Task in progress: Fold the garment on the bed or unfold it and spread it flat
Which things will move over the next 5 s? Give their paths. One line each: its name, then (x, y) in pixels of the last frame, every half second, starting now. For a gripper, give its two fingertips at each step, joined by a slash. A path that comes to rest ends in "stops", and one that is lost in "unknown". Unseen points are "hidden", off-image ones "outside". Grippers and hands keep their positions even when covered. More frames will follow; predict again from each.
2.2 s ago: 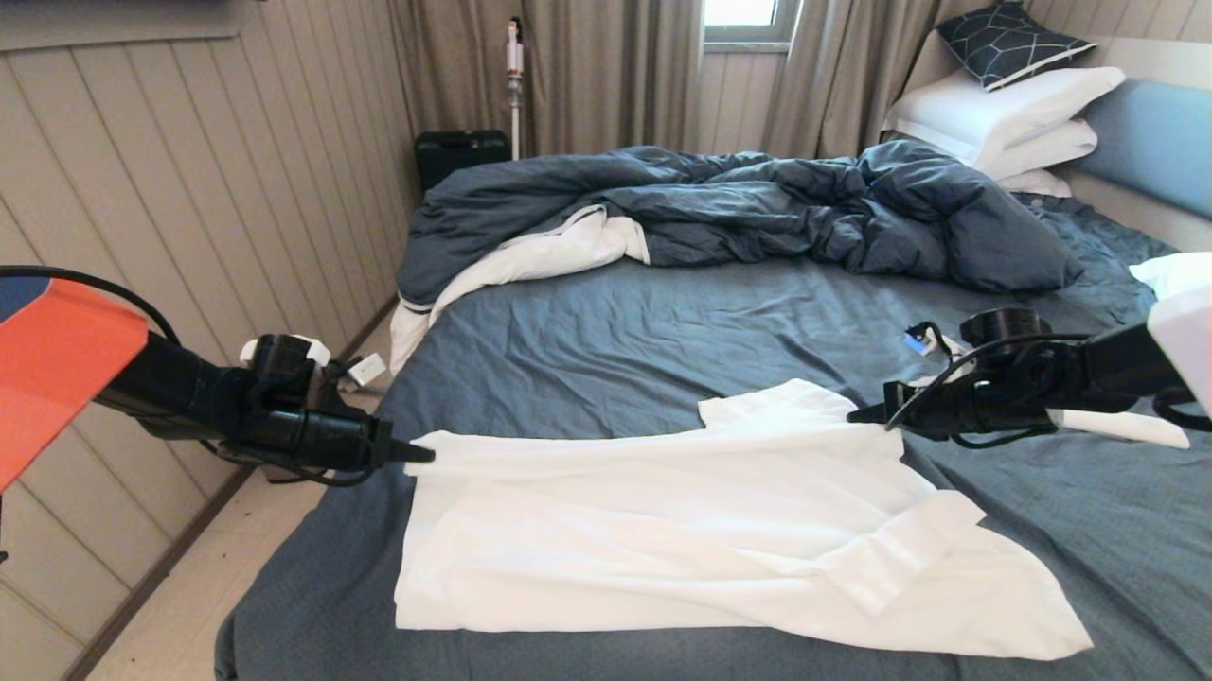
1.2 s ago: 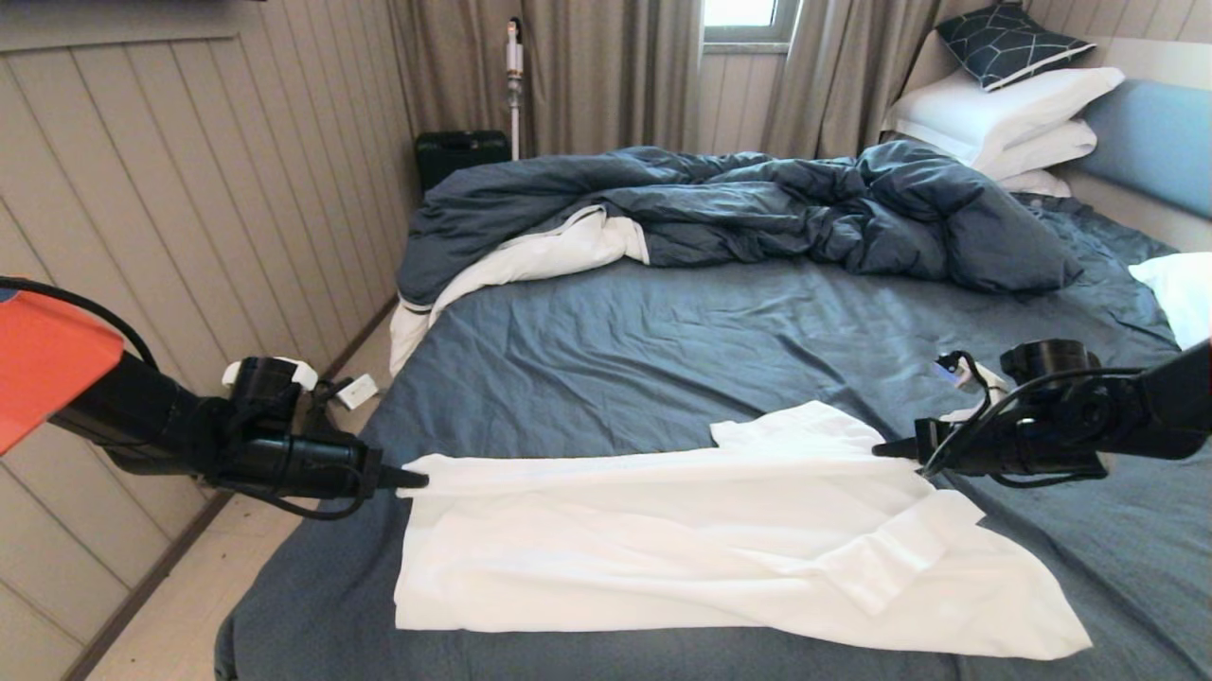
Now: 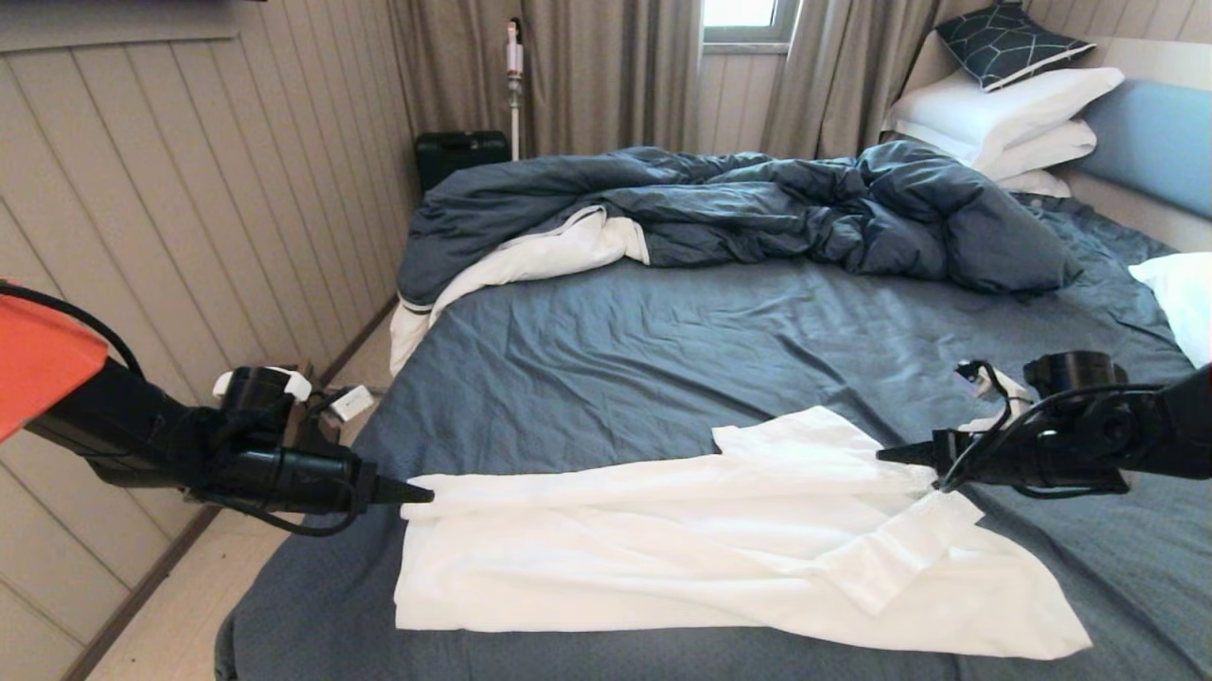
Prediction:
robot's left gripper: (408, 498)/(432, 497) (369, 453)/(404, 445) (361, 454)/(400, 444) (369, 450)/(387, 446) (376, 449)/(377, 449) (378, 458)/(379, 458) (379, 464)/(380, 464) (379, 470)/(380, 470) (386, 478)/(387, 478) stops
robot's right gripper: (877, 456)/(905, 460) (864, 395)/(905, 408) (821, 404)/(863, 418) (813, 414)/(857, 428) (805, 418)/(840, 429) (825, 433)/(826, 434) (851, 445)/(853, 445) (902, 496)/(904, 496) (945, 546)/(947, 546) (956, 561)/(958, 561) (938, 565)/(966, 562)

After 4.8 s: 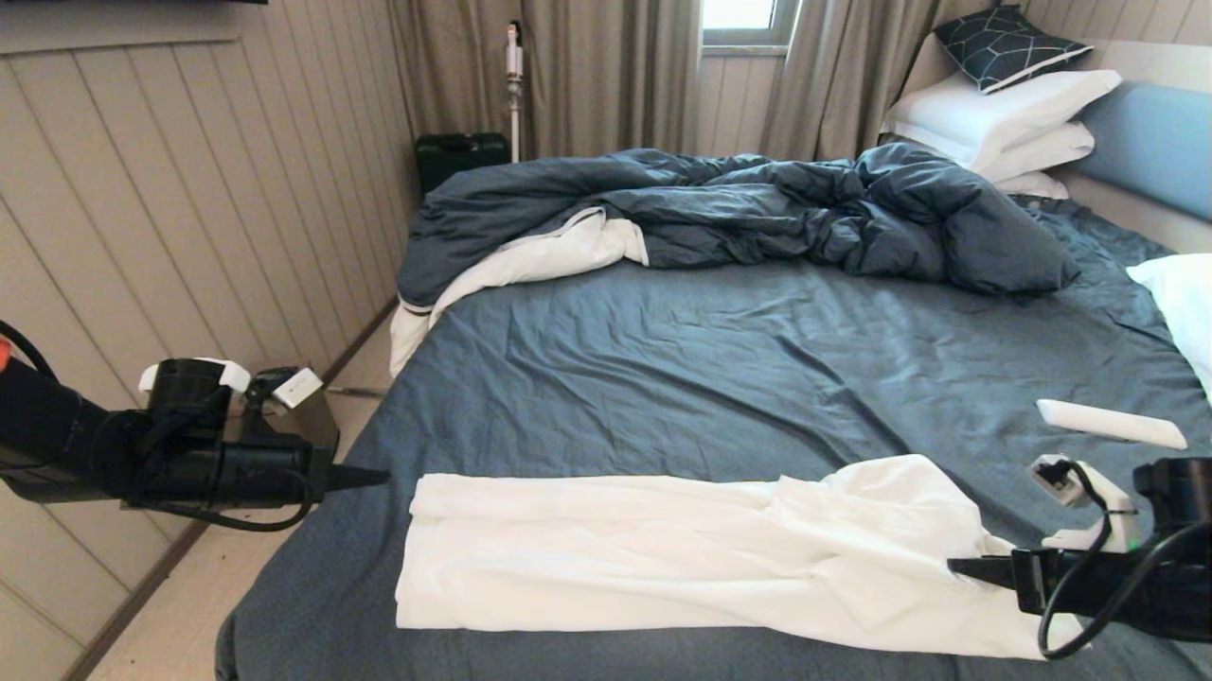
robot's right gripper: (947, 566)/(961, 565) (933, 521)/(976, 523) (903, 499)/(951, 504) (912, 479)/(965, 487) (908, 461)/(961, 471) (892, 479)/(945, 491) (896, 503)/(930, 511) (919, 507)/(921, 508) (953, 552)/(956, 552) (1012, 597)/(1015, 597) (1002, 598)/(1005, 598)

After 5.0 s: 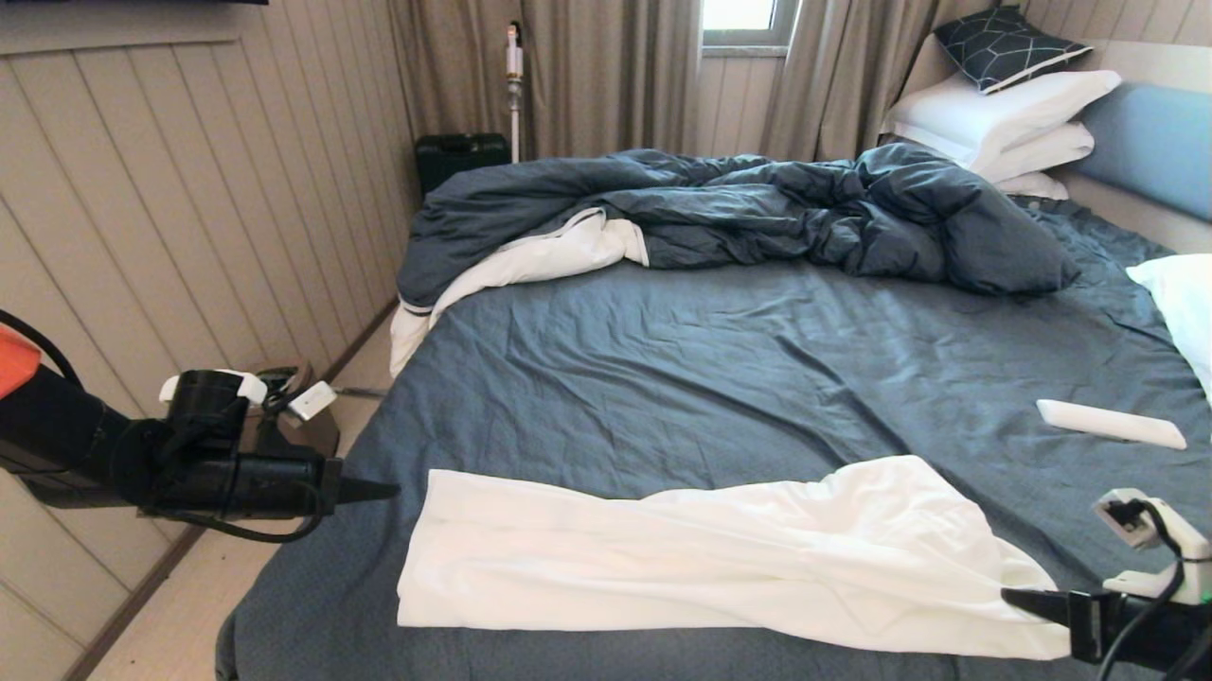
robot's left gripper: (397, 494)/(398, 494) (398, 494)/(398, 494) (396, 485)/(397, 485) (410, 434)/(411, 434) (459, 426)/(460, 426) (500, 449)/(501, 450) (507, 477)/(509, 477) (502, 510)/(504, 510) (496, 517)/(498, 518) (508, 498)/(509, 498) (513, 507)/(514, 507)
robot's right gripper: (1002, 598)/(1005, 598) (986, 609)/(1003, 607) (988, 553)/(1031, 553) (930, 434)/(931, 434) (915, 438)/(917, 438) (915, 454)/(917, 454) (911, 460)/(912, 460) stops

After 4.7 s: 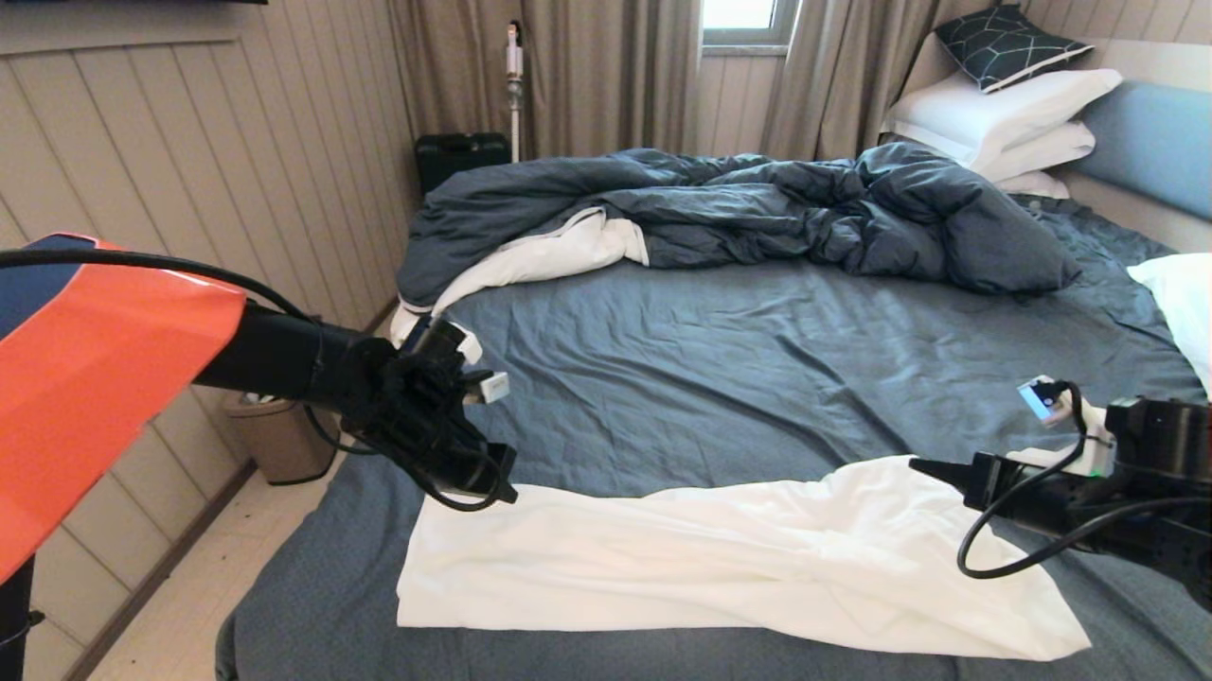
robot's left gripper: (509, 499)/(511, 499) (516, 502)/(517, 502) (524, 524)/(526, 524) (517, 576)/(518, 577) (519, 514)/(521, 514) (462, 464)/(463, 464) (401, 480)/(402, 479) (398, 488)/(400, 488) (402, 496)/(403, 495) stops
robot's right gripper: (909, 464)/(911, 465) (911, 464)/(913, 464) (911, 464)/(912, 464) (911, 464)/(913, 465) (907, 467)/(909, 468) (823, 459)/(825, 459) (746, 479)/(748, 479) (747, 519)/(749, 519) (768, 571)/(771, 571) (804, 617)/(806, 616) (866, 520)/(869, 520)

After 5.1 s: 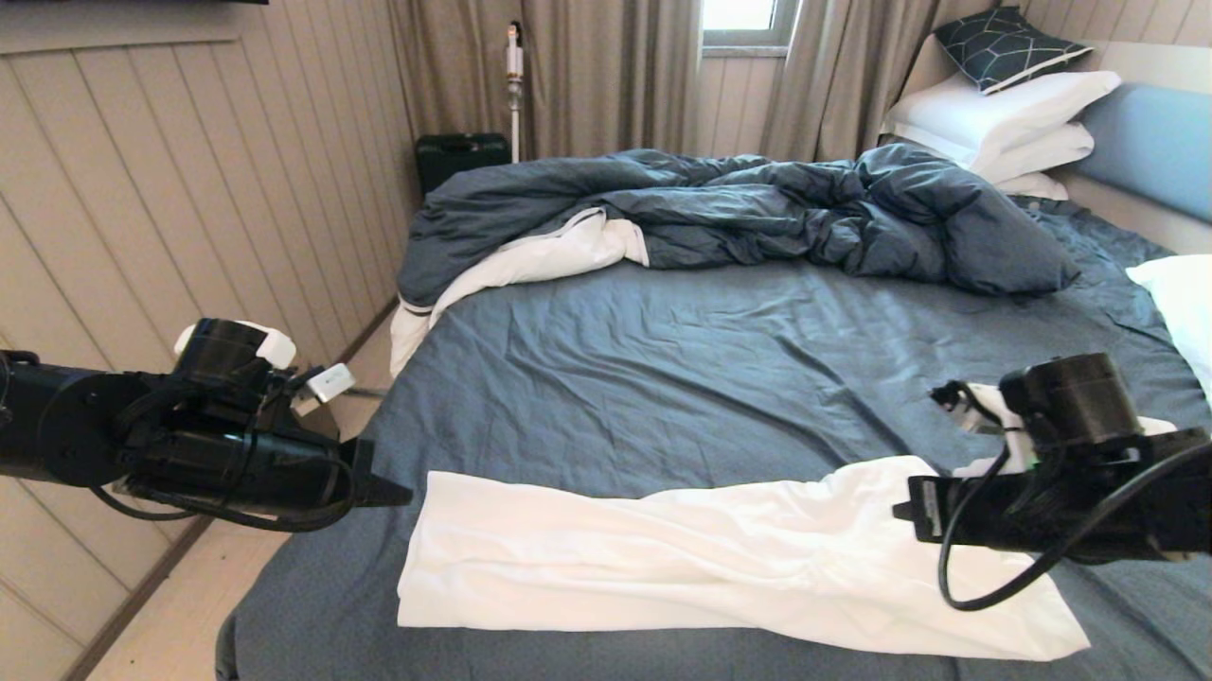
white printed T-shirt: (746, 560) (746, 560) (746, 560) (746, 560) (746, 560) (748, 560) (790, 555) (818, 552) (880, 551) (939, 545) (919, 527)
robot's right gripper: (895, 514)/(898, 514) (1021, 495)/(1050, 501) (971, 500)/(1022, 512) (929, 524)/(986, 533) (903, 540)/(962, 547) (919, 550)/(949, 555) (985, 533)/(989, 534) (1004, 532)/(1008, 534) (1087, 519)/(1092, 521) (1183, 489)/(1188, 492) (1005, 413)/(1010, 415)

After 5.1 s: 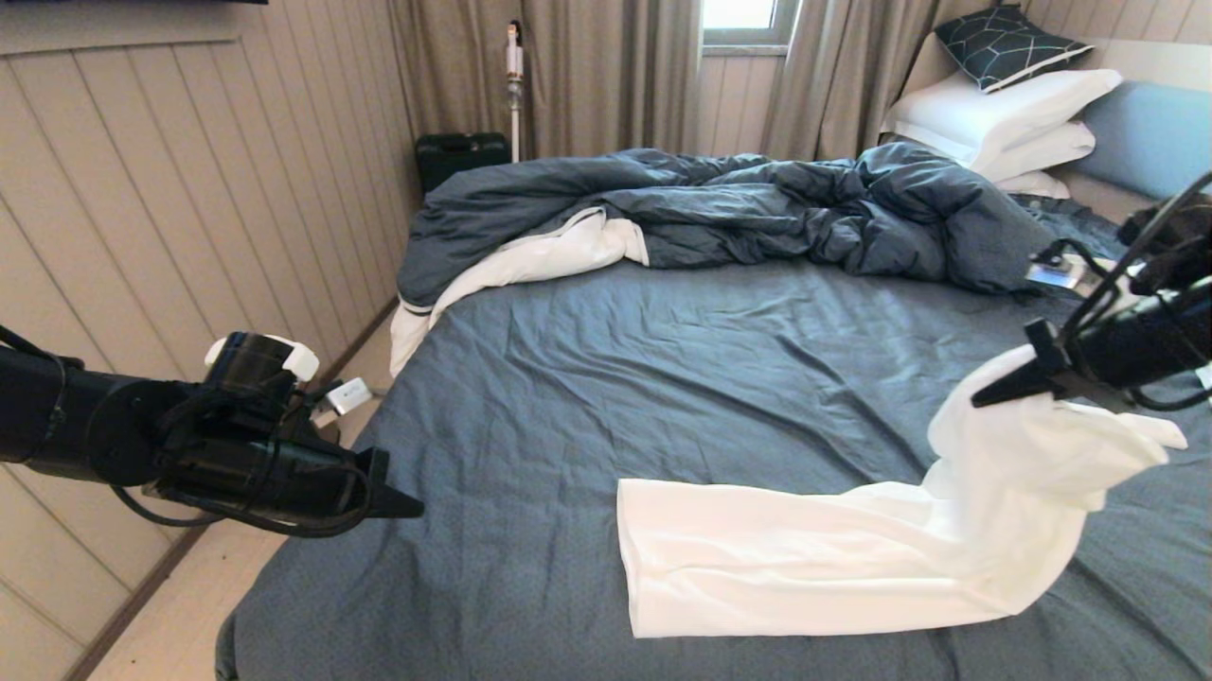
white printed T-shirt: (915, 524) (808, 533) (774, 547) (767, 552) (756, 557) (744, 562) stops
robot's left gripper: (416, 514)/(417, 513) (417, 515)/(419, 514) (418, 515)/(420, 514) (419, 516)/(420, 516) (422, 519)/(423, 518) (421, 519)/(423, 519) (421, 520)/(423, 520) (422, 521)/(423, 521) (428, 528)/(430, 528) (432, 531)/(433, 530) (440, 486)/(441, 486)
robot's right gripper: (972, 405)/(977, 407) (783, 439)/(788, 439) (708, 484)/(713, 483) (672, 504)/(677, 503) (640, 513)/(678, 501) (651, 473)/(710, 460) (741, 478)/(744, 477) (717, 485)/(719, 485) (697, 485)/(699, 485) (687, 486)/(690, 485) (668, 446)/(670, 446)

